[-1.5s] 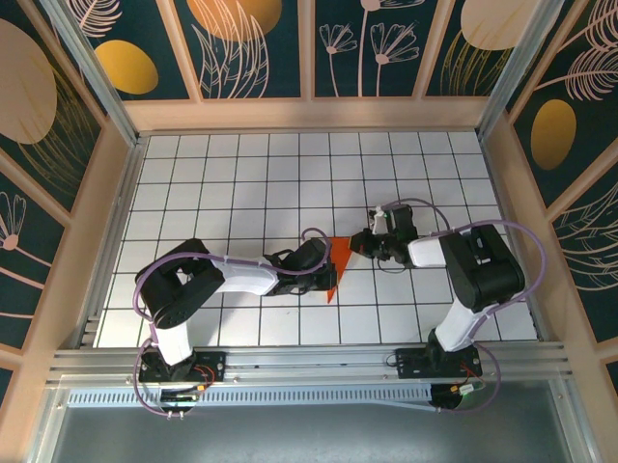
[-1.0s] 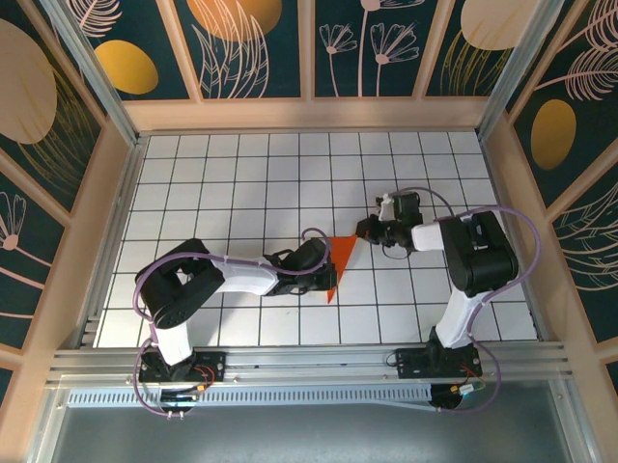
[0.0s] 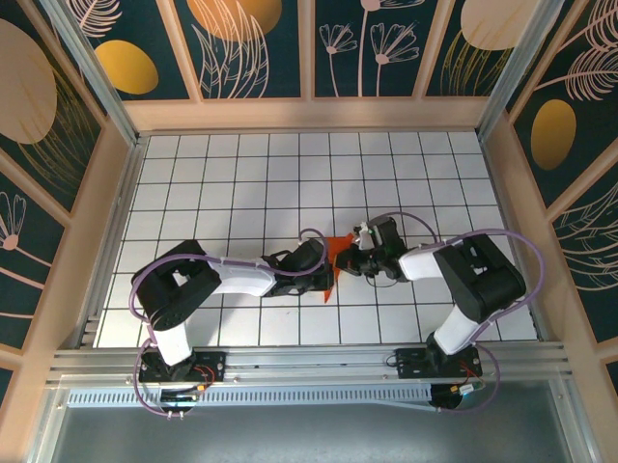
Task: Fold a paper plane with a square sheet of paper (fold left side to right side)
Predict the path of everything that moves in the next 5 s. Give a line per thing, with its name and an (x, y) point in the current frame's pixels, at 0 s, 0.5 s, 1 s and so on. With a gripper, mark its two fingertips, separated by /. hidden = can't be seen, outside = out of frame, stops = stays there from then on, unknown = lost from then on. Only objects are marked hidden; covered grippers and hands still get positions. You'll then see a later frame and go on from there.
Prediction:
robot's left gripper: (329, 279)/(329, 279) (321, 279)/(321, 279) (310, 261)/(314, 260) (321, 274)/(321, 274) (330, 280)/(330, 280) (333, 287)/(333, 287) (332, 290)/(332, 290) stops

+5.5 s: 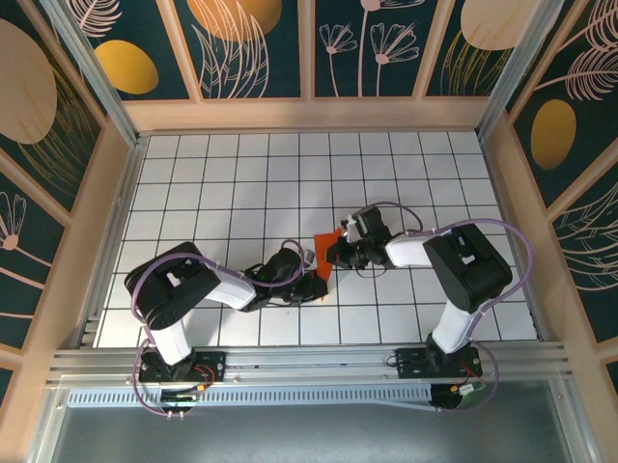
robot's right gripper: (327, 261)/(327, 261) (330, 260)/(330, 260) (343, 246)/(343, 246) (336, 265)/(336, 265) (326, 266)/(326, 266) stops

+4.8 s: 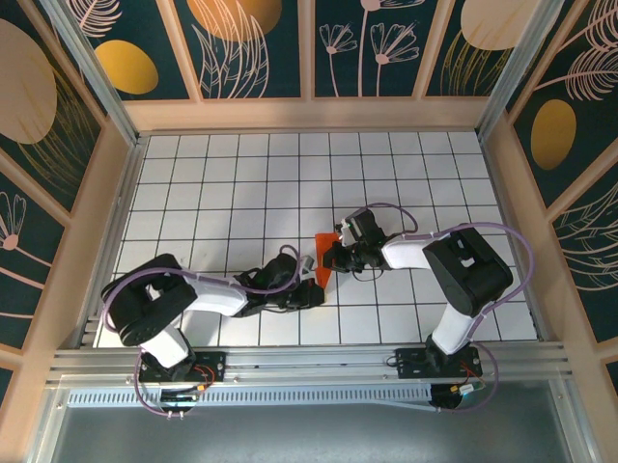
robot's left gripper: (325, 298)/(325, 298) (326, 281)/(326, 281) (326, 284)/(326, 284) (325, 284)/(325, 284) (325, 284)/(325, 284) (328, 280)/(328, 280) (330, 279)/(330, 279) (329, 281)/(329, 281) (322, 286)/(322, 286) (326, 286)/(326, 286) (325, 291)/(325, 291)
robot's right gripper: (324, 266)/(324, 266) (324, 266)/(324, 266) (323, 265)/(323, 265) (328, 255)/(328, 255) stops

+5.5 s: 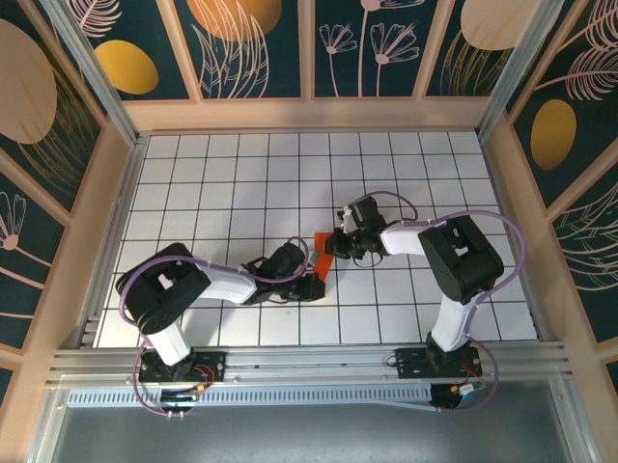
orange paper: (323, 258) (323, 257) (324, 256) (326, 255) (326, 254) (301, 251) (294, 255) (305, 258) (310, 257) stops
robot's left gripper: (325, 293)/(325, 293) (320, 303)/(320, 303) (304, 274)/(305, 274) (268, 253)/(275, 250) (259, 250)/(266, 247) (230, 240)/(242, 234) (216, 242)/(227, 235) (231, 243)/(244, 237) stops
robot's right gripper: (325, 252)/(326, 252) (325, 252)/(325, 252) (325, 238)/(334, 240) (323, 249)/(341, 249) (337, 252)/(338, 252) (311, 230)/(311, 230) (299, 254)/(299, 254) (321, 254)/(322, 254) (325, 252)/(335, 253) (305, 257)/(323, 256) (308, 266)/(320, 265)

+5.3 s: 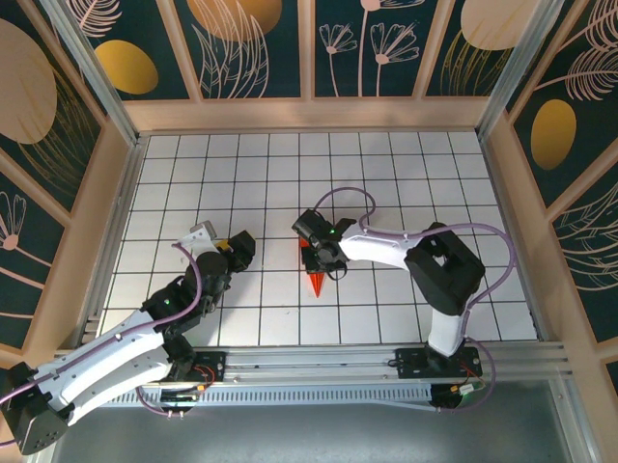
orange paper: (312, 257) (313, 252) (320, 224) (329, 196) stops
robot's left gripper: (227, 241)/(245, 232) (227, 241)/(245, 232) (226, 242)/(244, 233) (229, 244)/(249, 236) (232, 246)/(252, 238) (233, 246)/(254, 238) (234, 247)/(254, 239) (233, 246)/(254, 239) (223, 239)/(254, 229) (176, 222)/(212, 209) (148, 237)/(183, 221)
robot's right gripper: (313, 267)/(318, 267) (314, 267)/(317, 267) (324, 222)/(324, 222) (329, 201)/(330, 201) (331, 204)/(331, 204) (326, 204)/(333, 204) (323, 203)/(333, 203) (324, 205)/(335, 205) (326, 194)/(349, 194) (386, 205)/(420, 214) (422, 217)/(455, 227)

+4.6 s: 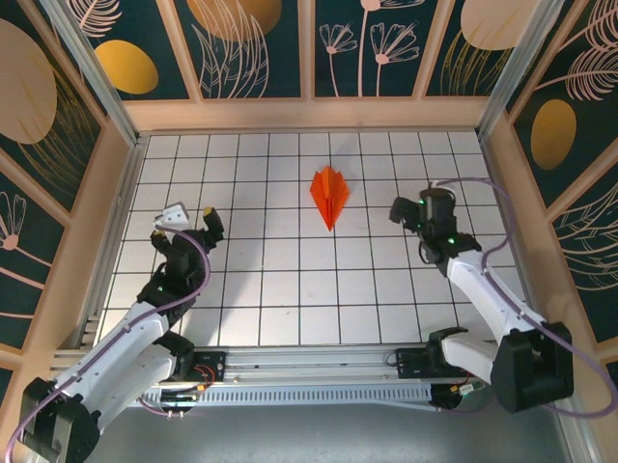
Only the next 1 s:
robot's left gripper: (168, 224)/(204, 211) (149, 235)/(184, 221) (164, 218)/(199, 210)
robot's right gripper: (401, 205)/(434, 217) (422, 217)/(455, 226) (420, 212)/(453, 218)

